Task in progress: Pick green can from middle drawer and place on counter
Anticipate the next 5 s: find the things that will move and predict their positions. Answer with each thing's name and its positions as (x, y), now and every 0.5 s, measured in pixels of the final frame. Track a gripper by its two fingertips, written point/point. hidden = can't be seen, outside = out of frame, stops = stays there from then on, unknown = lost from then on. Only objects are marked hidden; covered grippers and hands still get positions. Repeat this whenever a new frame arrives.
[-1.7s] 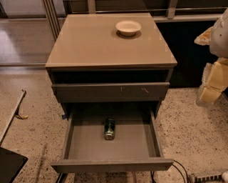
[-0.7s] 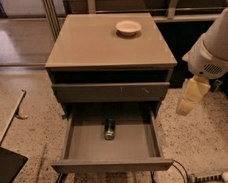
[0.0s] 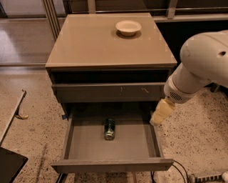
robot gripper with yellow fingers: (153, 124)/(168, 80) (139, 124)/(157, 87) (125, 123)/(145, 94) (114, 124)/(136, 100) (108, 125)/(131, 103) (103, 126)/(129, 108) (95, 127)/(126, 118) (90, 130)/(121, 125) (90, 131)/(121, 127) (91, 131)/(122, 128) (97, 131)/(119, 129)

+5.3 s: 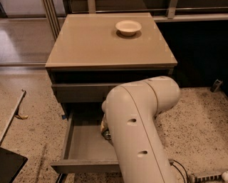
green can: (109, 129) (110, 129) (113, 128) (118, 123) (125, 113) (131, 101) (133, 84) (130, 72) (125, 61) (119, 53) (112, 49)
robot gripper with yellow fingers: (102, 132)/(115, 130) (104, 131)/(117, 130) (107, 131)/(120, 128) (112, 127)/(124, 121) (119, 120)/(130, 111) (125, 109)/(136, 98) (128, 94)/(139, 82) (125, 82)/(135, 70) (120, 72)/(130, 60) (114, 63)/(125, 52) (108, 59)/(118, 48)

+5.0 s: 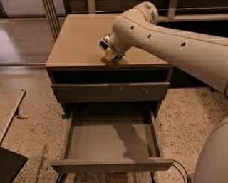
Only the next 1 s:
green can: (112, 49) (108, 48) (107, 47)
robot gripper with yellow fingers: (108, 59)/(118, 48) (104, 57)/(114, 47) (101, 56)/(112, 46)

